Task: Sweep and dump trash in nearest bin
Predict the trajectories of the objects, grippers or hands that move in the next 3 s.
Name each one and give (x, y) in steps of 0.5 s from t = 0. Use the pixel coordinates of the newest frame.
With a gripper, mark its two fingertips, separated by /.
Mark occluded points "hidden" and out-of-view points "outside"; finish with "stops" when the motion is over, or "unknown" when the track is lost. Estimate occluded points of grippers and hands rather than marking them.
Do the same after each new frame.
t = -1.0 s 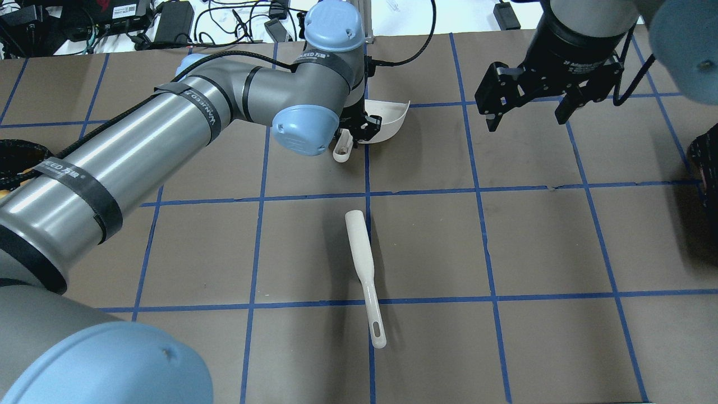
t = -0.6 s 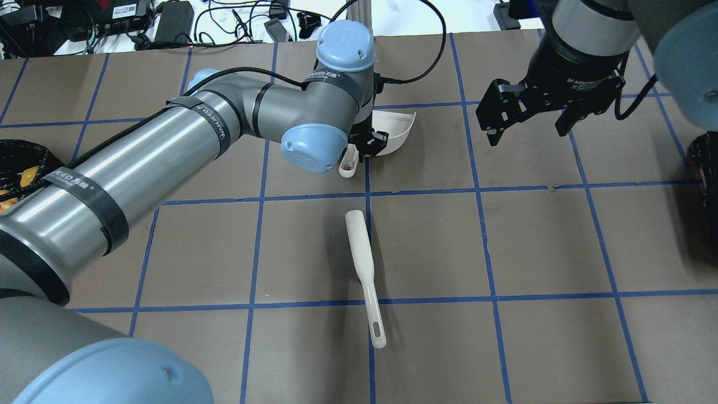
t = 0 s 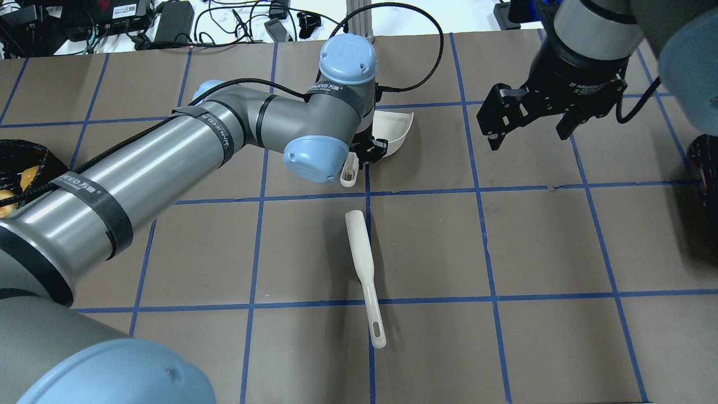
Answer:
robot's left gripper: (345, 163)/(360, 165) (349, 166)/(363, 167) (343, 166)/(373, 169) (317, 148)/(360, 151) (251, 144)/(300, 147) (211, 167)/(271, 171) (179, 122)/(238, 121)

